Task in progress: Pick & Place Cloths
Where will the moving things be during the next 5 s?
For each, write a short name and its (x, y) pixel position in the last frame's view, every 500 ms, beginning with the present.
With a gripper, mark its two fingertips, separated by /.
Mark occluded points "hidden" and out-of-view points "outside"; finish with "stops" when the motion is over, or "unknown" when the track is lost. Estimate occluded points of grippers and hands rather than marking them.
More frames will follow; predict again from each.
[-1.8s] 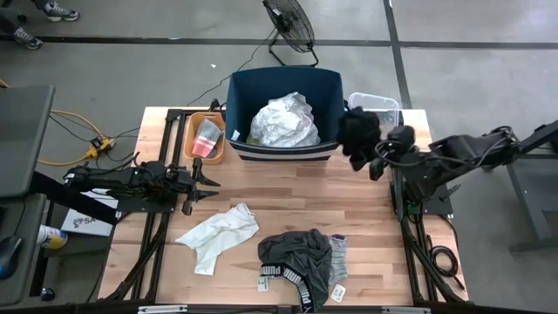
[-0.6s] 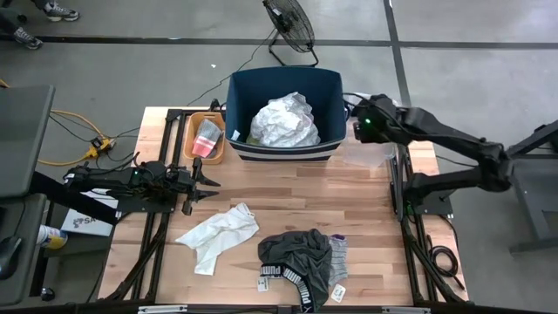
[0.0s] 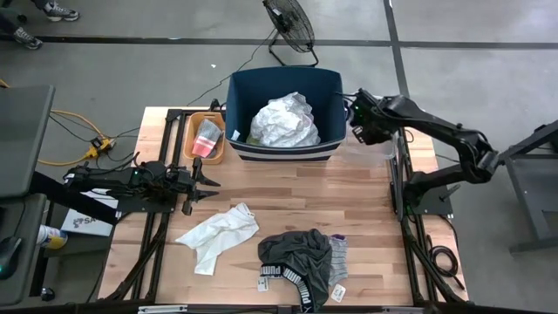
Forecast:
robot's right gripper: (376, 123)/(377, 122) (375, 126)/(376, 125) (376, 127)/(378, 124) (371, 126)/(379, 119) (364, 126)/(376, 119) (355, 150)/(363, 140) (350, 194)/(350, 181) (340, 220)/(338, 206) (340, 240)/(346, 229) (339, 244)/(351, 238) (336, 239)/(347, 236)

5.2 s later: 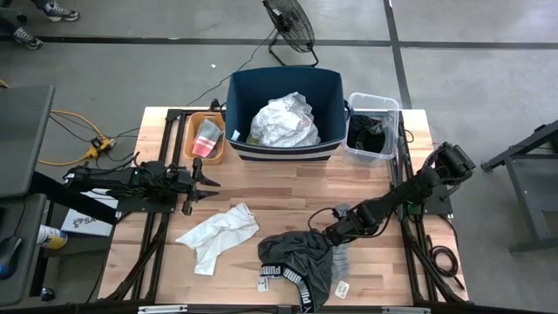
gray sock with purple trim: (338, 258) (340, 255) (341, 248) (335, 223) (319, 201) (307, 186) (297, 180) (291, 169) (292, 162) stops
robot's left gripper: (220, 187)/(218, 193) (220, 187)/(218, 193) (220, 187)/(218, 193) (218, 179)/(217, 186) (211, 157)/(210, 161) (228, 159)/(228, 163) (265, 143)/(268, 160) (289, 157)/(291, 179) (287, 156)/(291, 176) (289, 165)/(289, 166) (289, 166)/(289, 167)
robot's right gripper: (335, 241)/(343, 238) (343, 238)/(343, 238) (343, 231)/(343, 231) (336, 213)/(336, 213) (327, 193)/(327, 193) (319, 174)/(319, 174) (308, 167)/(308, 167) (306, 152)/(306, 152) (307, 148)/(307, 148) (306, 149)/(306, 149) (305, 153)/(306, 149)

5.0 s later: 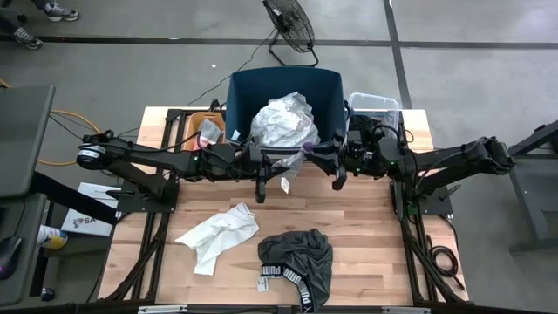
gray sock with purple trim: (292, 161) (263, 153) (235, 144) (206, 135) (206, 137) (206, 139) stops
robot's left gripper: (289, 166)/(289, 167) (277, 158)/(277, 158) (243, 129)/(243, 129) (205, 121)/(205, 121) (200, 126)/(200, 126) (204, 131)/(204, 131) (207, 137)/(207, 137) (204, 139)/(204, 139) (200, 144)/(200, 144) (201, 140)/(204, 144) (197, 134)/(203, 141)
robot's right gripper: (305, 153)/(306, 149) (320, 152)/(321, 140) (324, 155)/(325, 143) stops

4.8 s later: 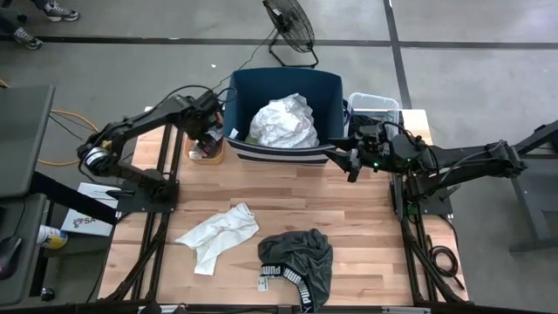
robot's left gripper: (199, 136)/(205, 143) (201, 138)/(205, 140) (208, 133)/(208, 133) (212, 129)/(212, 129) (207, 131)/(207, 131) (209, 132)/(209, 132) (205, 127)/(205, 127) (212, 135)/(212, 135) (220, 155)/(220, 155) (219, 181)/(219, 181) (215, 206)/(215, 206)

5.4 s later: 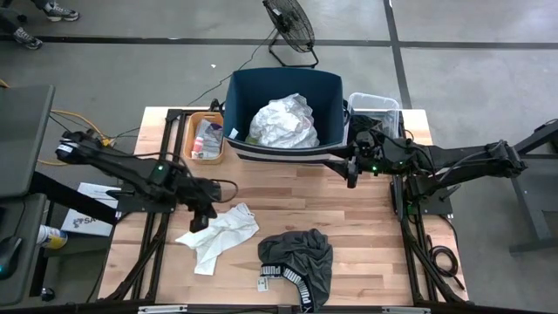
white cloth: (218, 235) (218, 235) (218, 235) (219, 237) (224, 234) (233, 228) (241, 226) (265, 213) (283, 193) (293, 183) (291, 185)
robot's left gripper: (216, 216)/(216, 216) (216, 217)/(216, 227) (217, 217)/(216, 230) (226, 222)/(226, 235) (228, 219)/(228, 232) (230, 217)/(230, 219) (237, 214)/(237, 215) (259, 202)/(259, 203) (278, 176)/(278, 177) (288, 174)/(288, 174) (288, 175)/(288, 176)
robot's right gripper: (323, 161)/(327, 151) (324, 165)/(327, 155) (324, 165)/(327, 156) (324, 166)/(327, 157) (324, 167)/(328, 157) (325, 169)/(329, 159) (325, 169)/(329, 159) (325, 170)/(329, 159) (322, 177)/(321, 164) (309, 179)/(308, 163) (302, 184)/(301, 163)

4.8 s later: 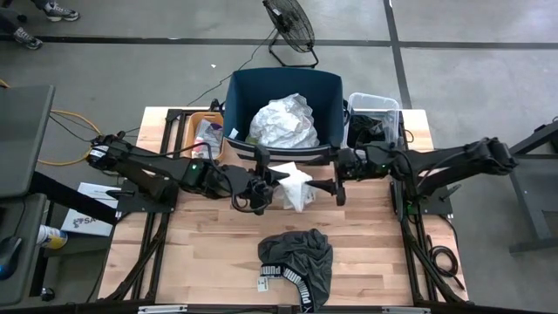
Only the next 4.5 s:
white cloth: (292, 185) (289, 185) (287, 185) (287, 185) (289, 186) (299, 176) (327, 150) (357, 129) (362, 127) (364, 128)
robot's left gripper: (288, 175)/(288, 175) (288, 175)/(288, 176) (292, 177)/(292, 178) (295, 180)/(295, 180) (294, 176)/(294, 180) (291, 168)/(291, 179) (267, 144)/(273, 156) (259, 144)/(263, 155) stops
robot's right gripper: (306, 181)/(305, 164) (295, 190)/(294, 166) (282, 190)/(281, 168) (282, 187)/(281, 176) (283, 186)/(283, 185) (294, 178)/(294, 176) (326, 146)/(327, 145) (358, 124)/(359, 124) (367, 121)/(368, 121) (367, 123)/(368, 123)

